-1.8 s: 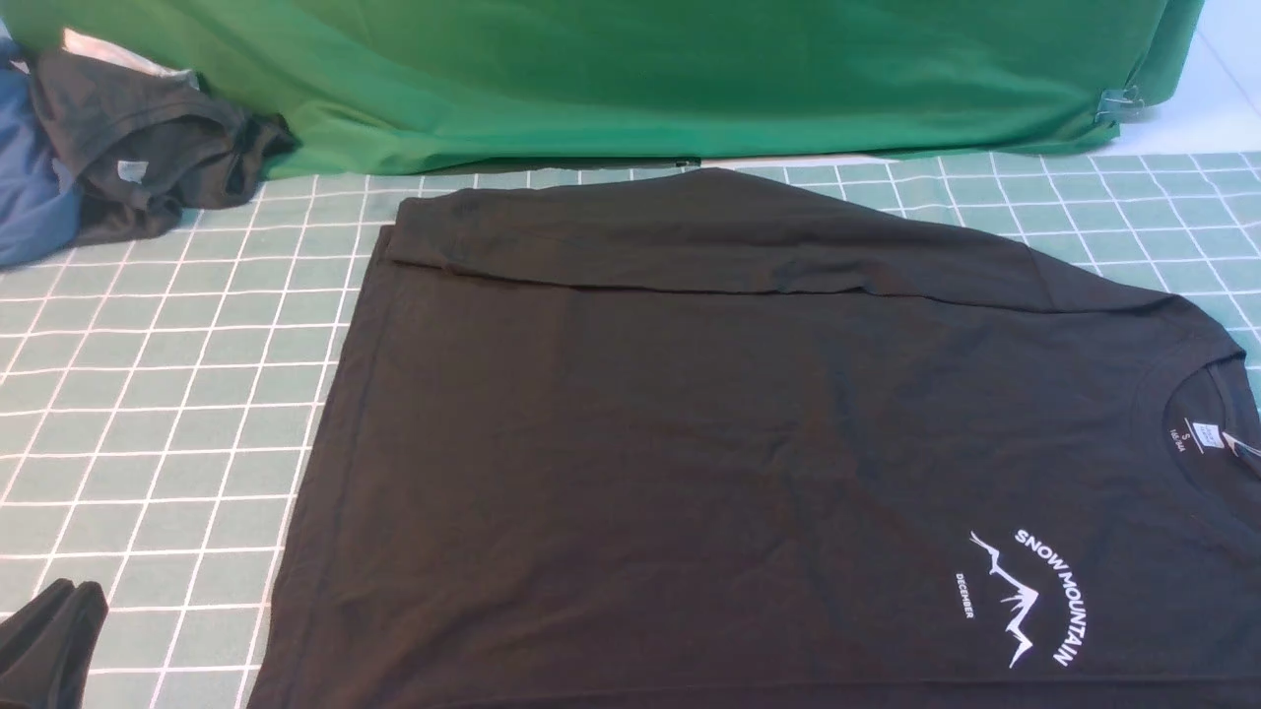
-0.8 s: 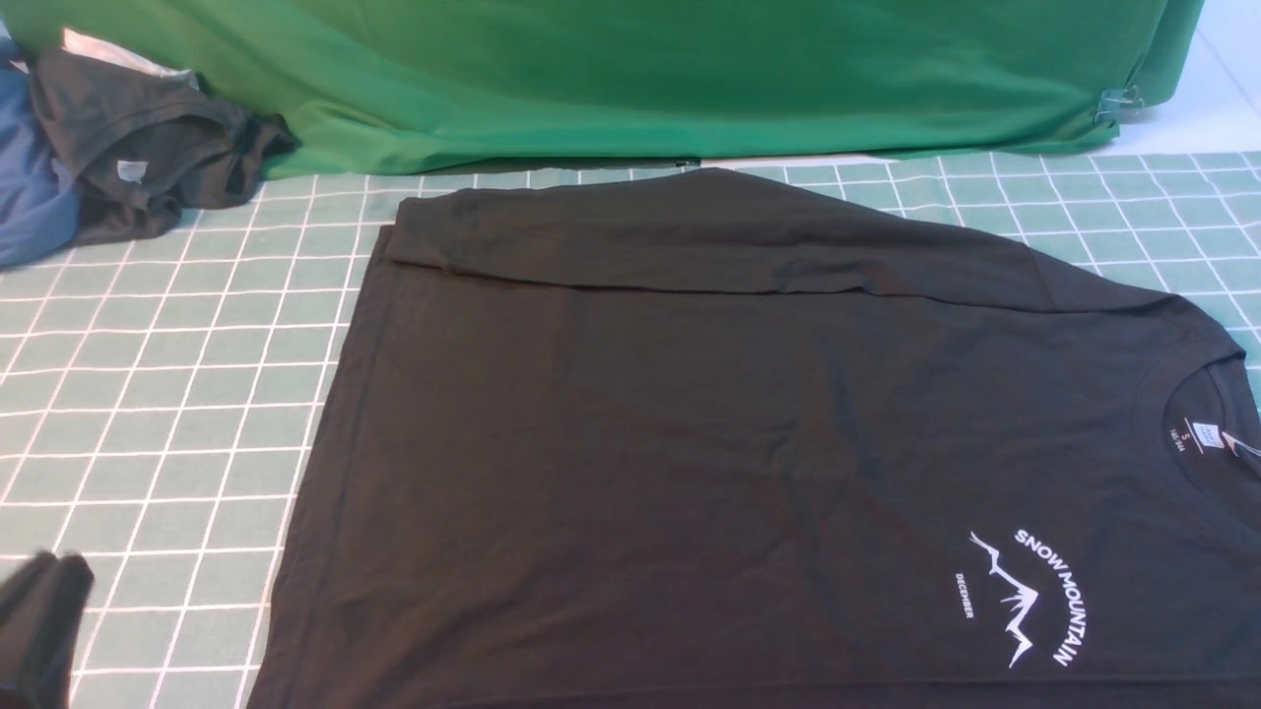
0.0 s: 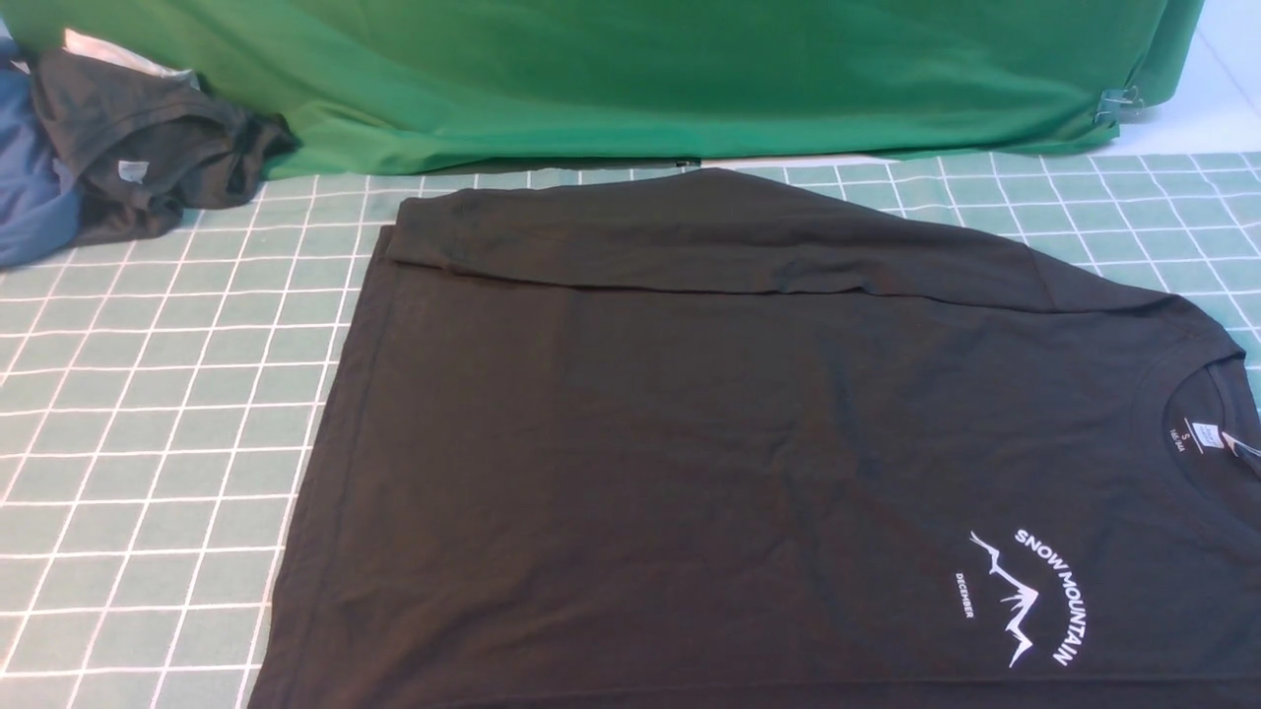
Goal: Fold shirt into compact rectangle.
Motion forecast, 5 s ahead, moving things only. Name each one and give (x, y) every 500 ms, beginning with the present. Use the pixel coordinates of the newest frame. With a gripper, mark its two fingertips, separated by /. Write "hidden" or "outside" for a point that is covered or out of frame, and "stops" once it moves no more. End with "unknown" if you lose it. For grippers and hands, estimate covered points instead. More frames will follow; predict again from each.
robot's left gripper: outside (224, 632)/(224, 632) outside outside outside outside (332, 495)/(340, 496) (349, 369)/(356, 370) (371, 372)/(378, 372) (302, 329)/(385, 339) (330, 224)/(411, 206)
robot's right gripper: outside outside outside (1259, 438)/outside (1259, 432)/outside (1259, 430)/outside outside (1259, 413)/outside (1257, 420)/outside stops

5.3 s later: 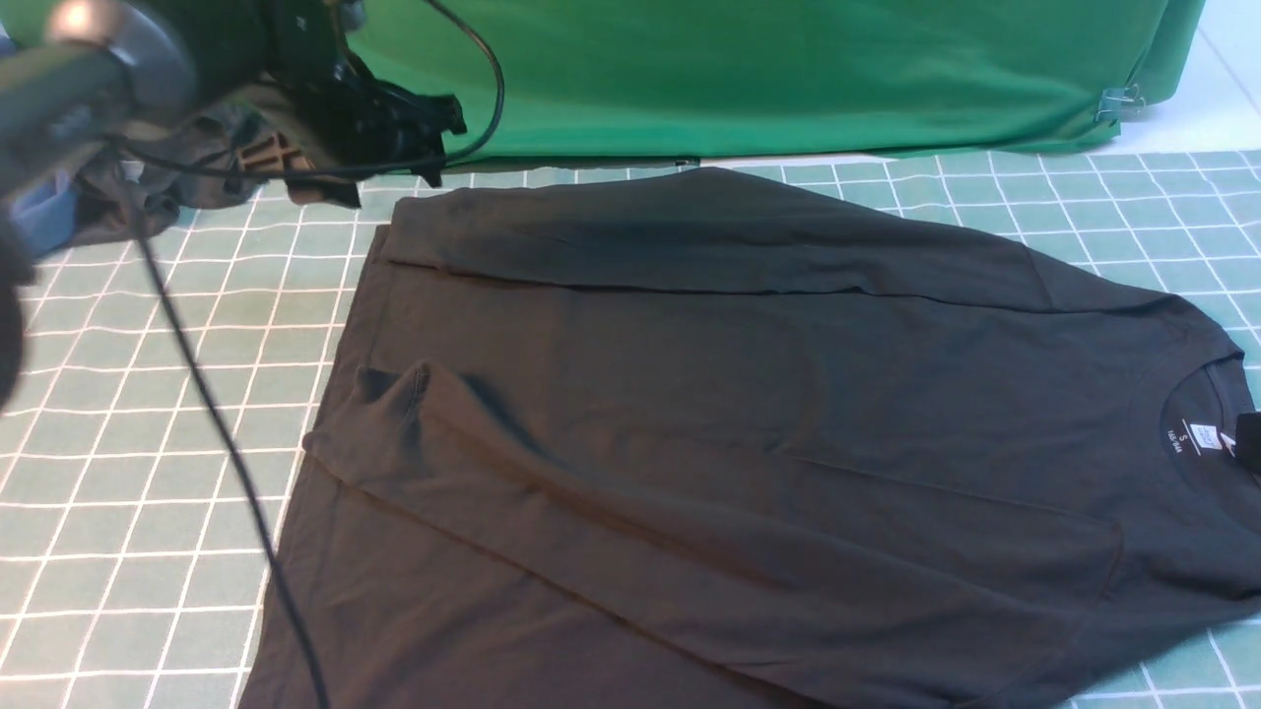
robot's left gripper: (364, 193)/(431, 178) (387, 242)/(447, 230) (416, 222)/(418, 222) (406, 195)/(407, 195) (415, 222)/(417, 222) (344, 408)/(346, 408) (325, 484)/(327, 484) (280, 487)/(361, 483) (312, 481)/(317, 481) (315, 468)/(315, 468) (318, 454)/(319, 454)
robot's right gripper: (1252, 439)/outside (1250, 452)/outside (1249, 452)/outside outside outside outside outside outside (1189, 311)/(1193, 310) (1015, 296)/(1066, 289) (1006, 317)/(1013, 316)

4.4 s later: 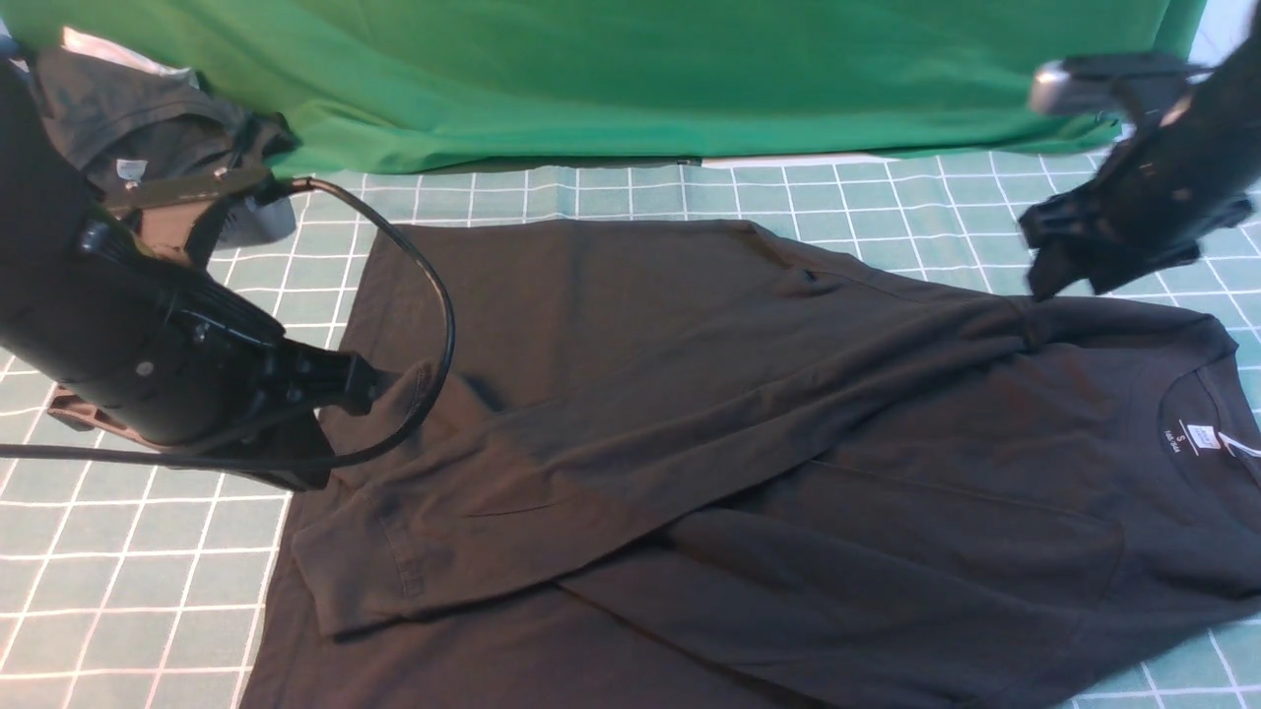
robot's left gripper: (315, 468)/(315, 468) (318, 457)/(318, 457) (318, 456)/(318, 456) (313, 469)/(315, 469) outside outside outside outside outside outside outside
robot's right gripper: (1032, 292)/(1082, 286) (1000, 322)/(1021, 319) (1034, 290)/(1040, 288) (1039, 262)/(1086, 253) (1191, 115)/(1197, 114) (1195, 247)/(1199, 247) (1192, 270)/(1196, 269) (1192, 272)/(1196, 271) (1190, 409)/(1195, 407) (1012, 704)/(1061, 626) outside/(1037, 698)

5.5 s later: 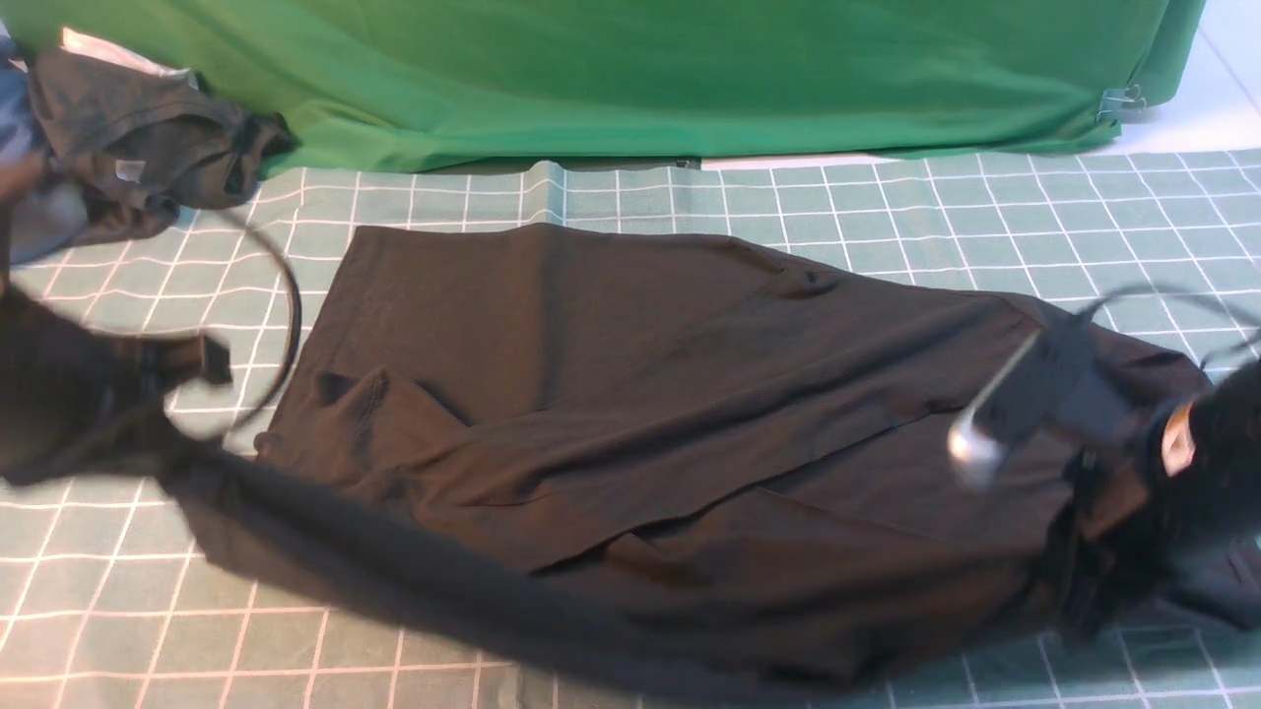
dark long-sleeve shirt: (717, 455) (713, 404) (721, 378) (723, 379) (724, 380) (725, 380) (719, 368) (709, 349) (707, 341) (702, 323) (705, 325)
robot's left gripper: (162, 473)/(163, 473) (236, 251)/(237, 251) (311, 120)/(311, 120) (343, 198)/(344, 198) (333, 266)/(379, 276) (342, 305)/(399, 322) (361, 250)/(363, 251) (348, 154)/(350, 155) (347, 169)/(348, 169) (320, 165)/(322, 165) (322, 189)/(324, 190)
robot's right gripper: (1055, 590)/(1057, 587) (1097, 354)/(1100, 352) (998, 285)/(1000, 283) (970, 291)/(979, 286) (965, 300)/(990, 287) (966, 301)/(991, 288) (964, 298)/(990, 285) (963, 294)/(989, 281) (927, 302)/(961, 288) (942, 208)/(945, 207) (932, 173)/(943, 168)

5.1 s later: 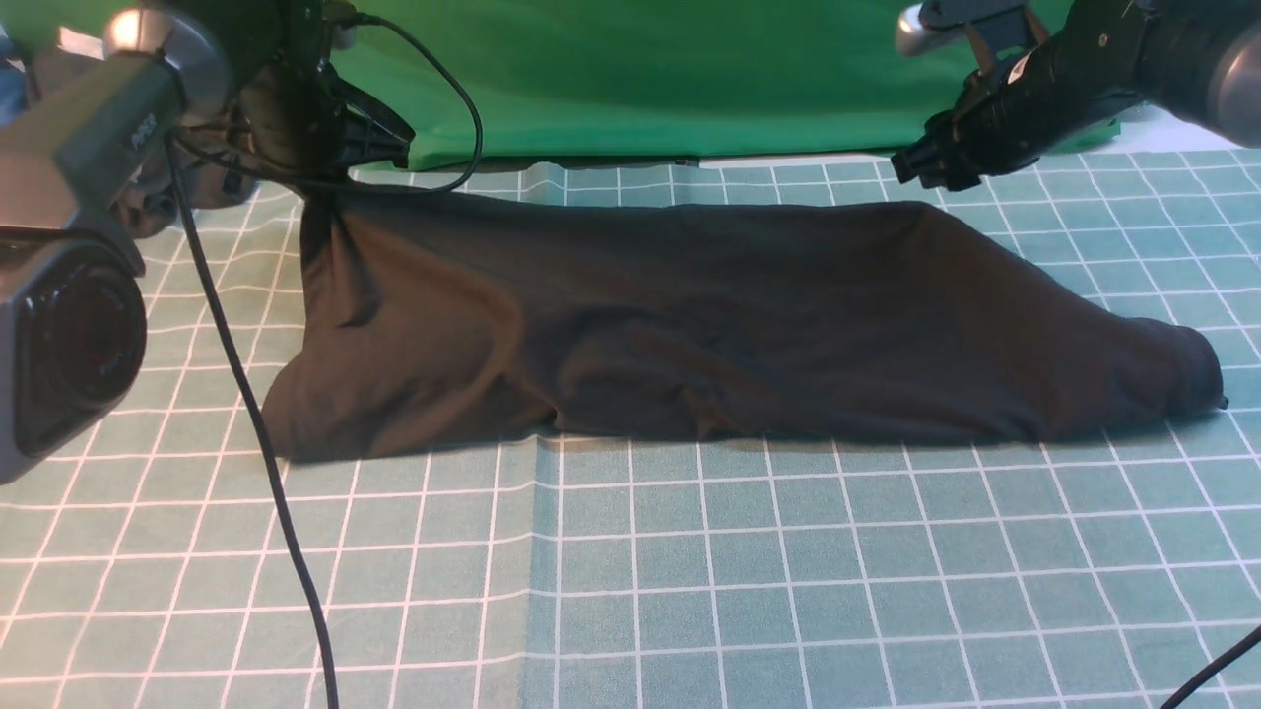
robot's left gripper: (319, 189)/(326, 190) (339, 124)/(362, 125) (413, 412)/(414, 412) (407, 442)/(407, 442) (407, 441)/(407, 441) (401, 433)/(402, 433) (418, 335)/(419, 336) (422, 421)/(423, 421) (417, 422)/(418, 422) (386, 379)/(387, 379) (351, 427)/(352, 427)
robot's right gripper: (923, 177)/(951, 166) (1060, 108)/(1082, 101) (1259, 290)/outside (1145, 330)/(1217, 345) (1191, 314)/(1197, 314) (1195, 309)/(1229, 311) (1189, 193)/(1198, 193) (1128, 353)/(1131, 353) (1243, 410)/(1246, 410) (1204, 289)/(1207, 289) (1174, 377)/(1177, 377)

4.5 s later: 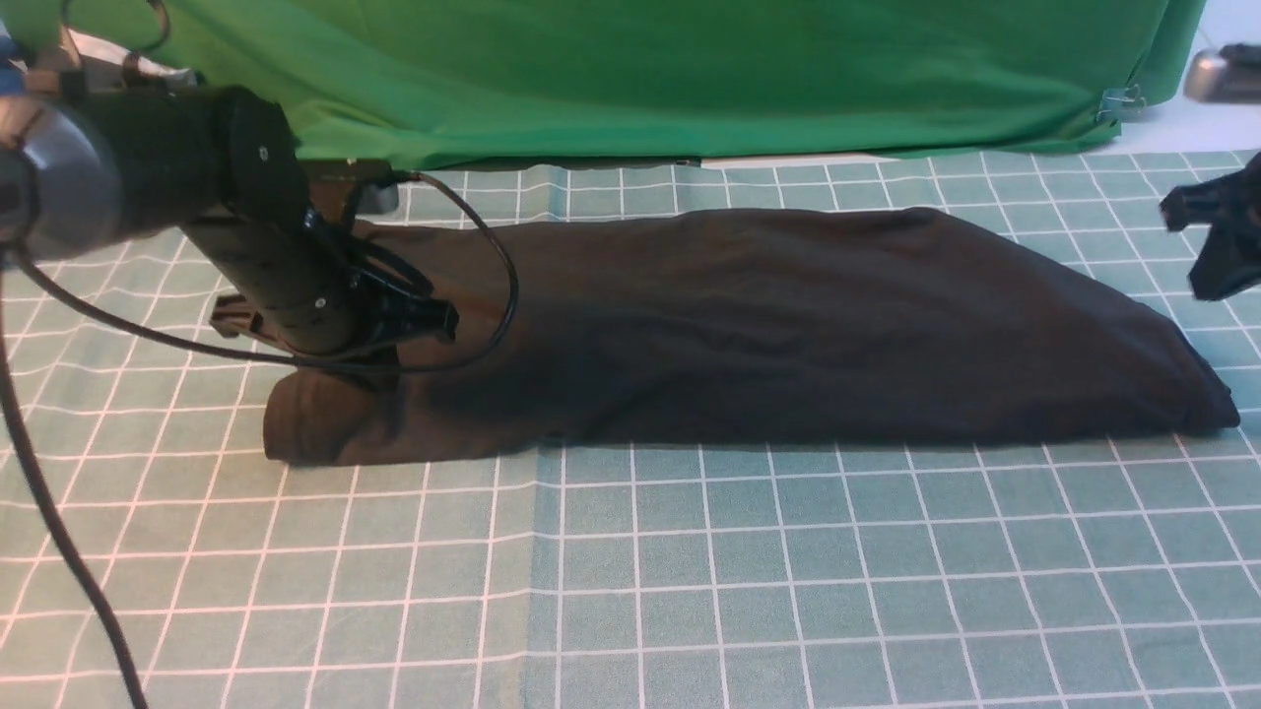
dark long-sleeve shirt: (715, 333) (715, 333) (715, 333) (727, 332) (738, 331) stops
robot's left gripper: (386, 379)/(387, 379) (351, 427)/(352, 427) (369, 332)/(370, 332) (377, 376)/(378, 376) (376, 377)/(377, 377) (375, 376)/(376, 376) (378, 377)/(379, 376) (380, 389)/(381, 389) (383, 389)/(384, 389) (383, 362)/(384, 362) (330, 319)/(332, 319)
robot's right gripper: (1204, 289)/(1207, 289) (1174, 377)/(1177, 377) (1183, 262)/(1192, 261) (1109, 317)/(1165, 310) (1152, 287)/(1157, 287) (1181, 296)/(1214, 293) (1121, 131)/(1173, 123) (966, 255)/(1008, 242) (993, 210)/(996, 209) (1183, 192)/(1196, 191) (1169, 361)/(1255, 365)

